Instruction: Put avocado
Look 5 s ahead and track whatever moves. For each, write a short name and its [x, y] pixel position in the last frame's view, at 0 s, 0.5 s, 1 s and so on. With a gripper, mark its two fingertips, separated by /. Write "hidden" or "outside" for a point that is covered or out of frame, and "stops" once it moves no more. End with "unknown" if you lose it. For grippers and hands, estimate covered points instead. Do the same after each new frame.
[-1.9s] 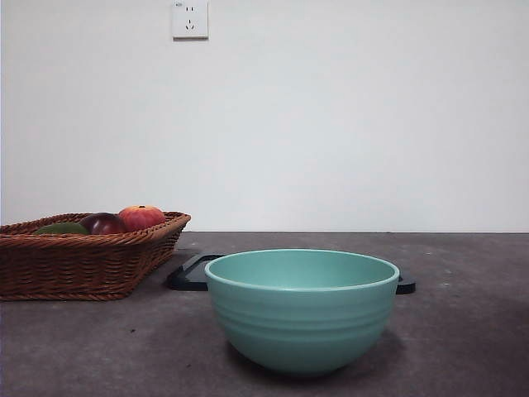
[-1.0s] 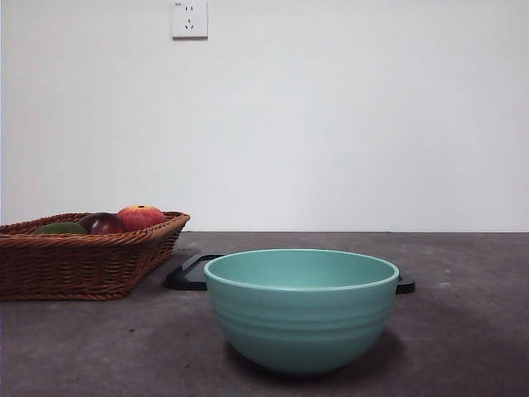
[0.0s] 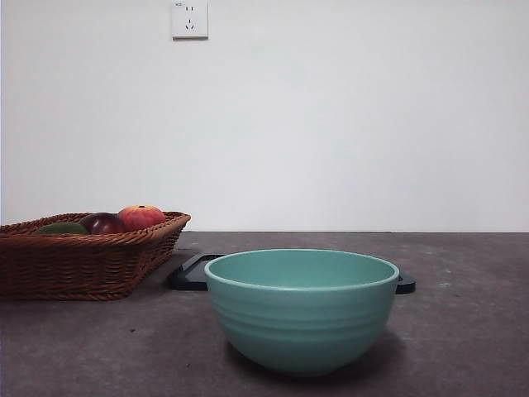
green avocado: [61, 243] [61, 243] [61, 243] [61, 243] [61, 243] [61, 243] [61, 243] [59, 243] [69, 200] [153, 125] [274, 184]
left gripper: outside outside outside outside [0, 157]/[80, 146] [12, 209]/[94, 201] [19, 253]/[99, 248] [24, 262]/[87, 259] [41, 213]/[95, 216] [121, 135]/[186, 137] [239, 199]/[314, 201]

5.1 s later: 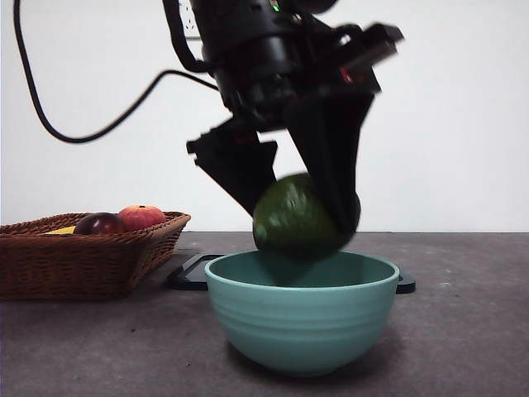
green avocado: [305, 217] [307, 283] [309, 301] [310, 300] [316, 304] [316, 304] [316, 304] [316, 304] [316, 304] [308, 298] [290, 255]
teal bowl: [302, 312] [302, 312] [299, 312] [299, 311] [304, 313] [304, 313] [304, 313] [304, 313] [304, 313] [299, 309] [285, 266]
left gripper: [269, 232]/[349, 237] [269, 300]/[348, 306] [263, 314]/[353, 317] [256, 286]/[368, 284] [178, 0]/[250, 17] outside outside outside outside outside outside
right gripper: outside outside outside outside outside outside outside [412, 113]/[471, 160] [307, 206]/[384, 233] [329, 282]/[372, 287] [333, 254]/[341, 256]

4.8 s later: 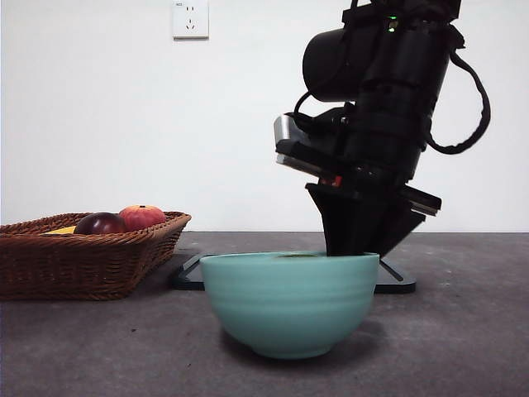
green avocado: [298, 290] [279, 198] [286, 243] [278, 244] [273, 244] stops
teal bowl: [290, 304] [275, 204] [279, 247] [276, 247] stops
right gripper: [341, 290]/[350, 292] [318, 195]/[325, 195] [318, 241]/[324, 242] outside outside outside outside outside outside outside outside

